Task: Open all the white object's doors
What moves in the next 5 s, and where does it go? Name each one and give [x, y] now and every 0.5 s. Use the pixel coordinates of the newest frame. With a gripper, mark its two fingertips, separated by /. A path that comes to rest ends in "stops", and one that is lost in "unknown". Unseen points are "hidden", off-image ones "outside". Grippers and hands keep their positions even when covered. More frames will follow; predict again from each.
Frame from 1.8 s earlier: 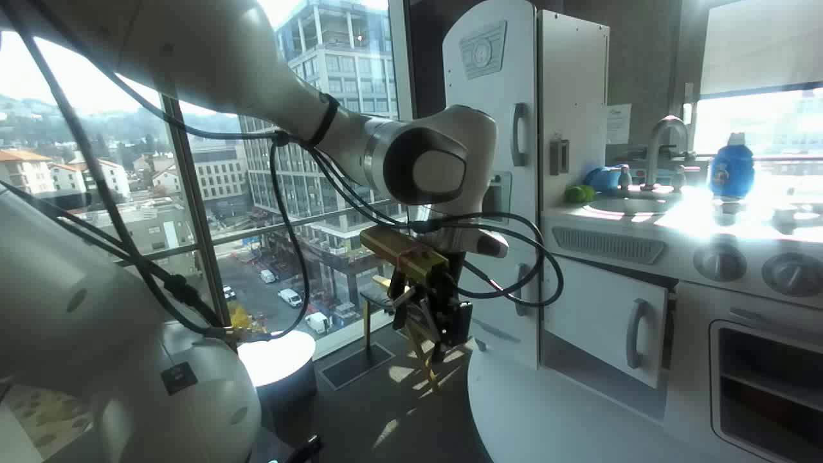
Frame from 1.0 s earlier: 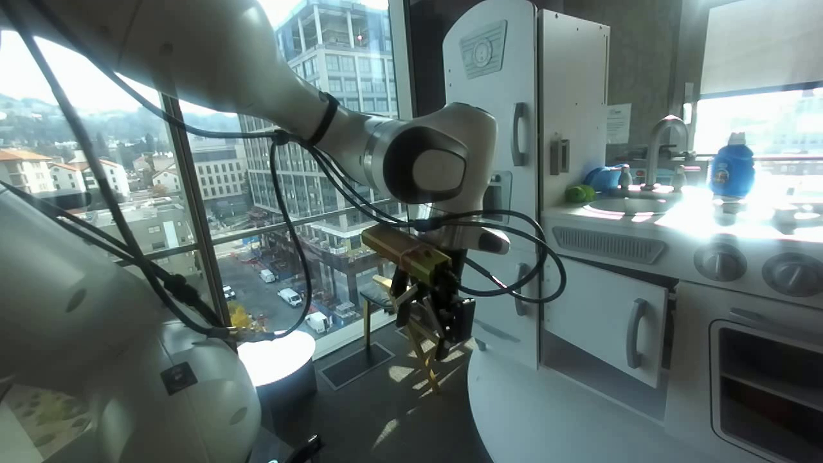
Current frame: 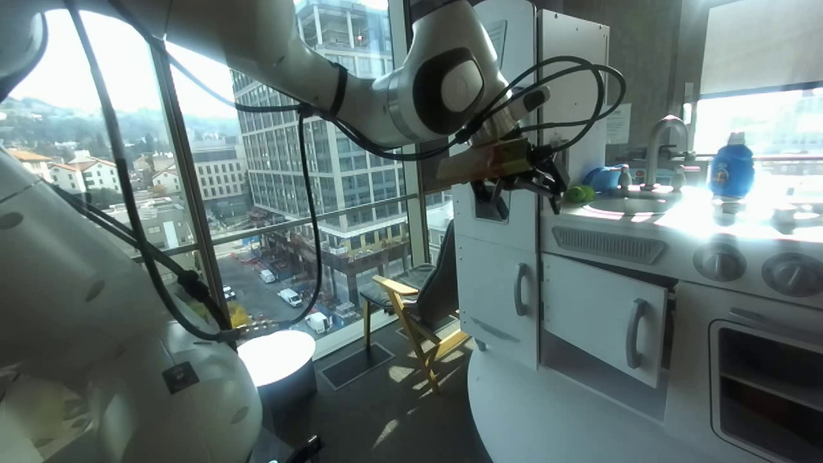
gripper: [558, 211]/[509, 218] [532, 152]/[488, 169] [487, 144]/[447, 160] [494, 136]/[456, 155] [508, 131]/[472, 151] [498, 133]/[462, 152] [492, 134]/[455, 151] [541, 126]/[501, 147] [536, 129]/[497, 148] [534, 130]/[495, 146] [527, 131]/[487, 144]

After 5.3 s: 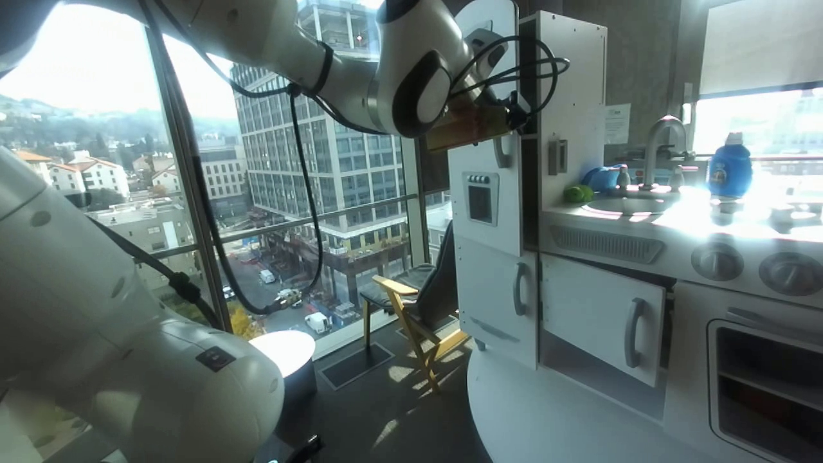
white arched fridge door: [485, 130] [460, 131] [440, 132] [422, 133] [405, 134] stops
small white freezer door: [498, 301] [498, 301] [498, 301] [498, 301] [498, 301] [498, 301] [497, 301] [496, 302] [496, 302] [482, 302] [455, 300]
gripper: [519, 132]/[478, 143] [483, 137]/[439, 144] [455, 159]/[409, 168] [479, 185]/[434, 199] [491, 248]/[449, 255] [496, 274]/[458, 277] [526, 262]/[489, 266] [537, 261]/[501, 264] [536, 261]/[499, 266] [525, 265]/[486, 271] [469, 274]/[428, 279]

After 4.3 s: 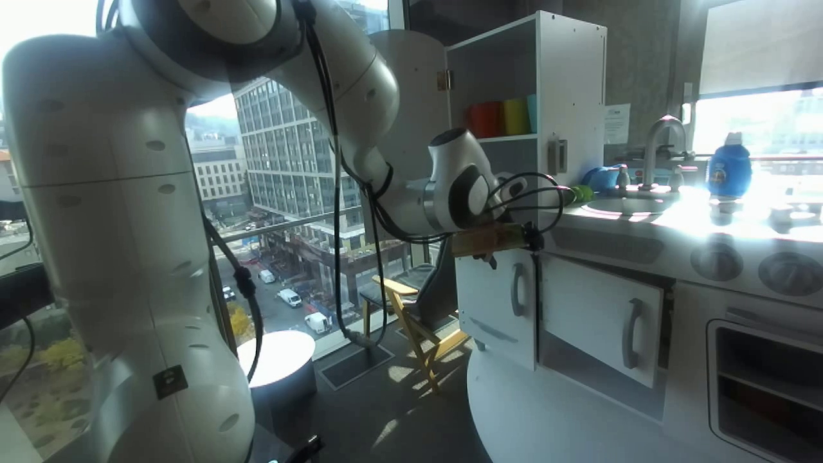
small white freezer door: [495, 302] [468, 301] [440, 299] [421, 296] [419, 290] [418, 284] stops
white cabinet door: [602, 318] [602, 318] [602, 318] [602, 318] [602, 318] [602, 318] [602, 318] [602, 318] [583, 317] [544, 316] [505, 315]
gripper: [533, 261]/[496, 267] [505, 270]/[464, 276] [432, 262]/[391, 267] [468, 227]/[428, 237] [545, 227]/[499, 235] [612, 247]/[562, 251] [629, 248]/[579, 253] [658, 268]/[606, 268] [658, 276]/[607, 273] [630, 285]/[580, 282] [550, 276]/[506, 277]

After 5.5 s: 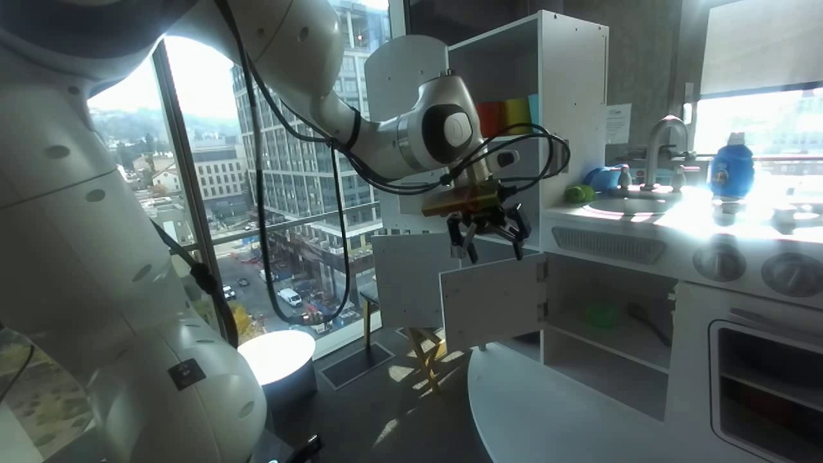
gripper: [520, 258]/[478, 262] [571, 239]/[521, 244] [632, 279]/[571, 281] [692, 312]/[624, 302] [711, 314]/[645, 298] [700, 315]/[646, 294] [737, 331]/[695, 298] [775, 363]/[749, 314] [770, 372]/[757, 320] [779, 377]/[764, 323] [792, 386]/[774, 330]

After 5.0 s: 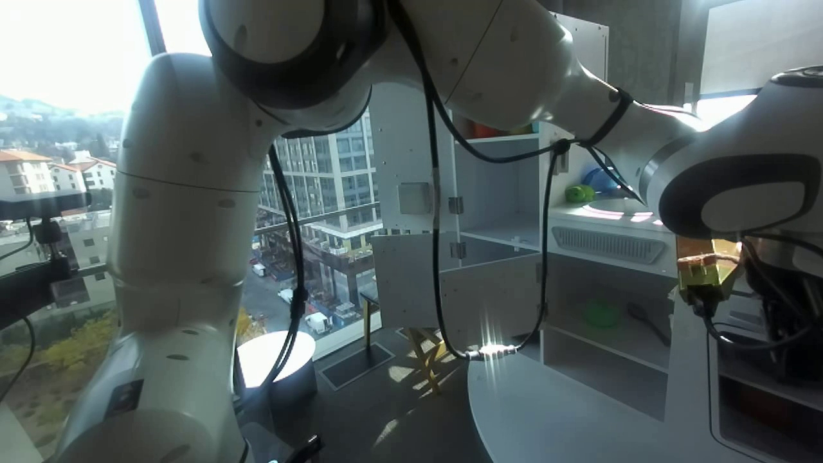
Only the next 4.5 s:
white oven door with window: [761, 387] [761, 393] [764, 406] [766, 409] [768, 412] [770, 416] [782, 426] [814, 445] hidden hidden
gripper: [792, 386]/[774, 330] [811, 398]/[785, 340] outside outside [757, 309]/[700, 273] [693, 327]/[637, 299] [738, 361]/[671, 332] outside/[737, 363] outside/[746, 339] [789, 308]/[695, 290]

